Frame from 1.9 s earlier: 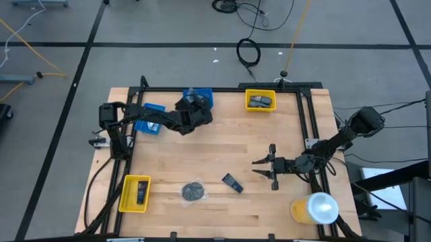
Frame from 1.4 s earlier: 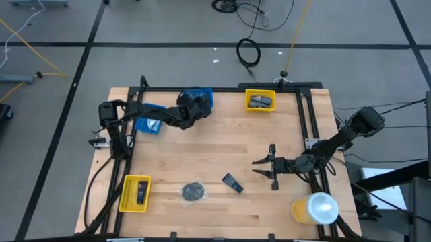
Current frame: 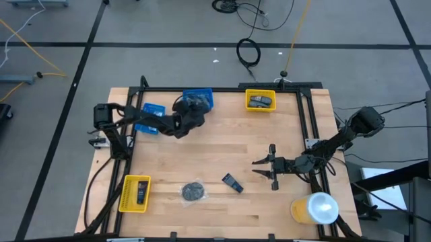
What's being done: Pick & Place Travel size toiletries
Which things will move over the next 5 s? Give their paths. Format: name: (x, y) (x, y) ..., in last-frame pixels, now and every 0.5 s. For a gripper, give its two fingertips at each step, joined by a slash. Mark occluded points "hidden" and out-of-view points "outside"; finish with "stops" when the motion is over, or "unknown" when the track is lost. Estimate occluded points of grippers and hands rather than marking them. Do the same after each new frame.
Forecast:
robot's left gripper: (196, 101)/(196, 101) (198, 97)/(198, 97) (199, 102)/(200, 101) (200, 98)/(207, 98) (204, 107)/(207, 107) (199, 104)/(199, 104) (199, 101)/(199, 101) (202, 95)/(203, 95) (205, 124)/(205, 124) (208, 171)/(208, 172) (228, 178)/(228, 180)
robot's right gripper: (253, 170)/(252, 164) (253, 169)/(252, 164) (253, 169)/(252, 164) (253, 170)/(252, 164) (253, 170)/(252, 164) (253, 170)/(252, 164) (253, 170)/(252, 164) (252, 170)/(252, 164) (252, 170)/(252, 164) (256, 184)/(254, 179) (250, 192)/(247, 183)

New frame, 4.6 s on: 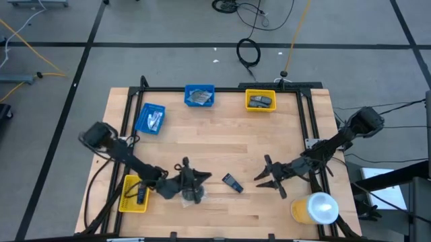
robot's left gripper: (212, 173)/(212, 174) (231, 180)/(232, 184) (242, 177)/(240, 192) (237, 182)/(236, 191) (233, 181)/(233, 184) (189, 185)/(191, 189) (137, 193)/(141, 195) (132, 191)/(136, 192) (130, 189)/(137, 191) (133, 188)/(144, 191) (185, 191)/(188, 203)
robot's right gripper: (256, 186)/(254, 180) (250, 193)/(246, 183) (250, 194)/(246, 182) (250, 193)/(246, 182) (261, 186)/(258, 174) stops

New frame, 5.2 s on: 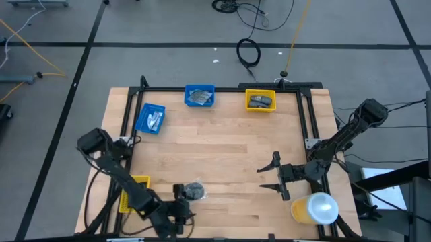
round dark item in clear wrapper: (193, 192) (193, 187) (193, 182) (209, 194) (224, 189) (227, 189) (229, 181) (234, 170) stops
robot's left gripper: (197, 200)/(197, 214) (199, 191)/(199, 203) (195, 184)/(196, 188) (215, 192)/(215, 193) (231, 191)/(231, 192) (233, 189)/(233, 191) (226, 174)/(228, 189) (230, 185)/(229, 196) (234, 167)/(232, 171) (231, 161)/(233, 167) (237, 168)/(237, 175)
robot's right gripper: (261, 185)/(258, 172) (261, 185)/(258, 172) (261, 185)/(258, 172) (257, 188)/(255, 176) (239, 197)/(237, 185) (235, 193)/(234, 189) (233, 178)/(233, 177) (242, 166)/(242, 166) stops

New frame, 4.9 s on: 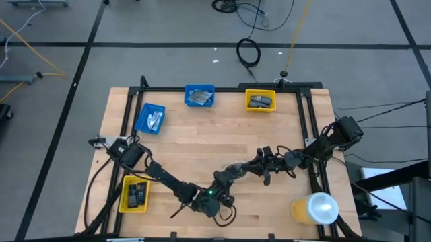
round dark item in clear wrapper: (236, 171) (234, 169) (225, 148) (216, 127) (208, 110) hidden hidden hidden hidden hidden (199, 95)
robot's left gripper: (236, 169)/(237, 175) (237, 168)/(237, 173) (232, 171)/(232, 172) (226, 141)/(226, 142) (209, 106)/(209, 107) (202, 94)/(203, 96) (201, 90)/(205, 97) (194, 87)/(199, 98) (201, 100)/(203, 104) (200, 98)/(200, 98) (211, 121)/(211, 121)
robot's right gripper: (242, 167)/(242, 166) (242, 166)/(242, 165) (248, 166)/(247, 162) (259, 164)/(257, 159) stops

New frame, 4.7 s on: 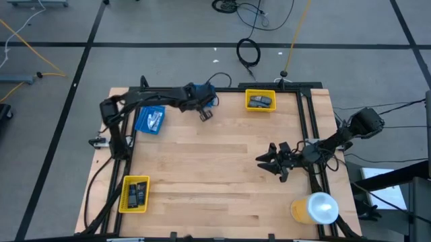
robot's left gripper: (202, 101)/(202, 101) (204, 143)/(204, 143) (175, 157)/(175, 157) (166, 160)/(166, 160) stops
robot's right gripper: (258, 164)/(257, 159) (258, 167)/(257, 162) (258, 166)/(257, 160) (258, 166)/(257, 161) (258, 166)/(257, 161) (258, 167)/(257, 162) (262, 159)/(262, 159) (271, 152)/(271, 152) (272, 156)/(272, 156) (272, 156)/(272, 156) (270, 142)/(270, 142)

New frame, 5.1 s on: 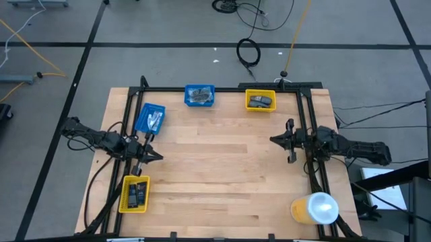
robot's left gripper: (163, 158)/(163, 158) (164, 158)/(163, 159) (164, 158)/(163, 159) (167, 150)/(167, 150) (167, 149)/(167, 150) (167, 148)/(167, 149) (167, 148)/(167, 148) (167, 146)/(167, 147) stops

